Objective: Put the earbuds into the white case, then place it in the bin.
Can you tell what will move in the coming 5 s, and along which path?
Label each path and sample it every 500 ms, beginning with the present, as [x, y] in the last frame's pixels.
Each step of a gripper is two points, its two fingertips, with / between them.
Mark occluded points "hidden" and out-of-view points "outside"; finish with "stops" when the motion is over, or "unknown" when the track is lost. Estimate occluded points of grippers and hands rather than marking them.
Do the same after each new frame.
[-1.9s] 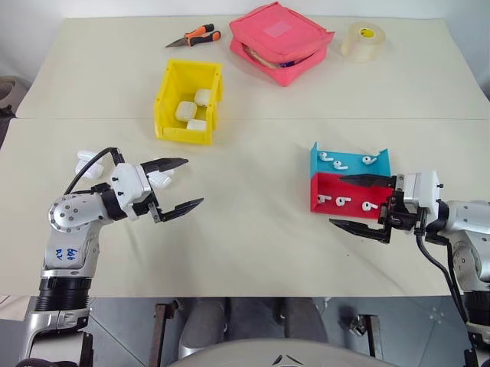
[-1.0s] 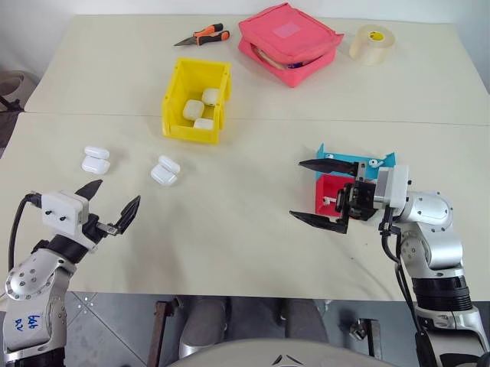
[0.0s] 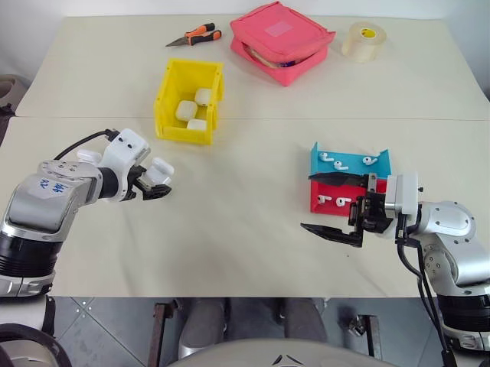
white earbud charging case: [160, 173] [158, 171] [222, 170] [285, 194] [297, 196] [300, 201] [301, 202] [301, 202] [301, 202] [300, 202] [298, 199]
white earbud: hidden hidden [373, 208] [373, 208] [373, 208] [373, 208] [373, 208] [375, 207] [378, 207] [383, 205] hidden
left gripper: [149, 170]/[171, 189] [150, 171]/[168, 184] [217, 162]/[233, 190] [279, 180]/[293, 219] [292, 180]/[305, 221] [295, 185]/[309, 227] [296, 187]/[309, 228] [296, 187]/[309, 228] [295, 187]/[309, 228] [295, 187]/[309, 228] [292, 184]/[307, 225]
right gripper: [308, 177]/[300, 224] [309, 180]/[300, 226] [366, 179]/[350, 222] [431, 203]/[408, 239] [381, 193]/[366, 230] [379, 192]/[367, 228] [374, 198]/[370, 223] [372, 198]/[370, 219] [368, 204]/[367, 216] [366, 205]/[366, 218] [348, 186]/[348, 203]

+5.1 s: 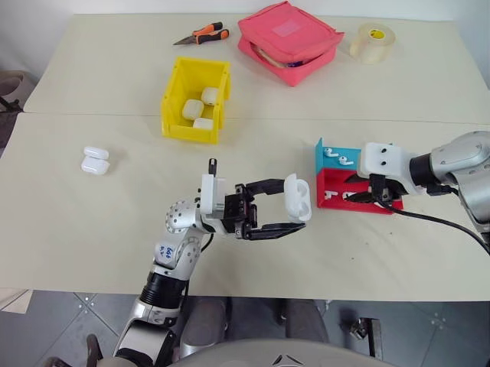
white earbud charging case: [297, 199] [295, 197] [295, 197] [294, 196] [291, 189] [290, 188] [292, 185] [289, 184] [280, 181] [263, 183] [266, 193]
white earbud: [348, 196] [348, 196] [347, 196] [345, 194] [341, 178] [326, 141] [304, 161] [300, 166] [289, 171] [269, 173] [271, 185]
left gripper: [292, 183]/[306, 225] [289, 182]/[303, 223] [289, 182]/[303, 223] [289, 181]/[303, 222] [285, 178]/[300, 217] [285, 179]/[298, 216] [286, 177]/[299, 213] [284, 176]/[296, 212] [275, 174]/[289, 211] [260, 173]/[277, 206] [263, 180]/[276, 215]
right gripper: [344, 181]/[344, 199] [347, 187]/[348, 204] [343, 189]/[344, 202] [342, 189]/[341, 199] [340, 172]/[334, 183] [326, 133]/[316, 146] [305, 153]/[296, 165] [301, 158]/[291, 174] [292, 161]/[277, 199] [376, 180]/[354, 218] [417, 178]/[394, 213]

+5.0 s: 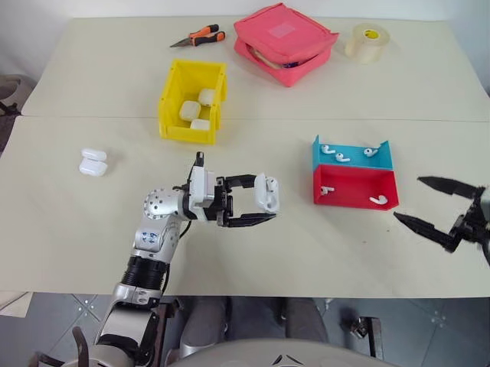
white earbud charging case: [266, 193] [277, 189] [276, 188] [276, 188] [276, 188] [276, 189] [282, 177] [281, 171] [285, 168] [277, 170] [268, 171]
white earbud: [271, 185] [281, 180] [279, 178] [279, 179] [279, 179] [280, 180] [286, 168] [285, 162] [289, 159] [281, 161] [272, 163]
white earbud: [344, 158] [344, 158] [343, 161] [341, 169] [341, 167] [341, 167] [359, 141] [316, 139] [293, 162] [284, 169] [274, 176]
red and blue tray: [355, 175] [355, 175] [356, 178] [355, 187] stops
white earbud: [381, 201] [381, 201] [383, 204] [382, 214] [381, 214] [381, 214] [381, 214] [381, 214] hidden hidden hidden
left gripper: [263, 180]/[276, 215] [273, 176]/[289, 210] [271, 176]/[287, 209] [271, 177]/[287, 209] [272, 177]/[288, 209] [272, 177]/[288, 210] [277, 165]/[293, 200] [276, 161]/[292, 194] [281, 159]/[296, 192] [273, 160]/[286, 192] [264, 161]/[276, 192]
right gripper: [417, 178]/[394, 213] [376, 125]/[361, 156] [350, 135]/[341, 166] [344, 144]/[339, 174] [338, 160]/[338, 173] [336, 164]/[337, 172] [356, 135]/[352, 145] [317, 131]/[312, 141] [296, 157]/[291, 165] [305, 164]/[298, 175] [313, 171]/[305, 184]

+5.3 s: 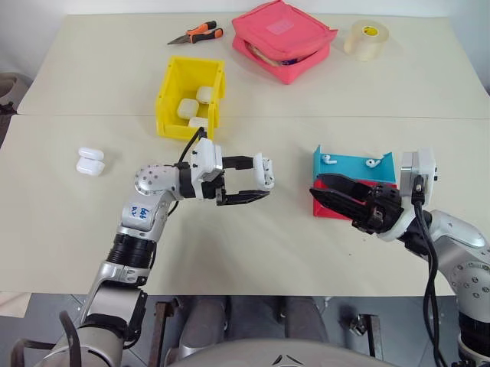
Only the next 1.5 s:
white earbud charging case: [263, 172] [276, 191] [271, 182] [201, 125]
left gripper: [260, 162]/[269, 193] [274, 176]/[277, 209] [268, 169]/[273, 200] [194, 126]/[214, 137]
right gripper: [318, 176]/[309, 190] [279, 186]/[277, 191] [312, 190]/[311, 194] [338, 170]/[318, 201]

